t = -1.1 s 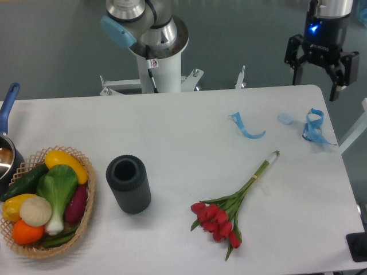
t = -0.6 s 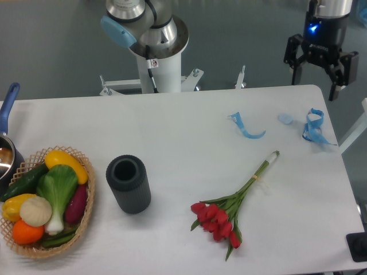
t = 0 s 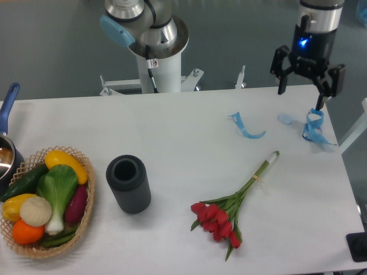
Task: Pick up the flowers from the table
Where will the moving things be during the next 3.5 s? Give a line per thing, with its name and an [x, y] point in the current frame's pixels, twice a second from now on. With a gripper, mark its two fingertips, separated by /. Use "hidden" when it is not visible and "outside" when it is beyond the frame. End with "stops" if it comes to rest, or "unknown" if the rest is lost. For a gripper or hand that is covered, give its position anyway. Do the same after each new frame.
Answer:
red tulip bouquet: [232, 206] [232, 206] [232, 206] [232, 206] [232, 206] [231, 206] [225, 204] [218, 203]
gripper: [318, 107]/[283, 93] [295, 147]/[263, 128] [275, 181]/[246, 161] [264, 191]/[240, 170] [259, 197]/[236, 176] [250, 199]/[238, 188] [246, 195]/[243, 192] [241, 191]/[237, 190]

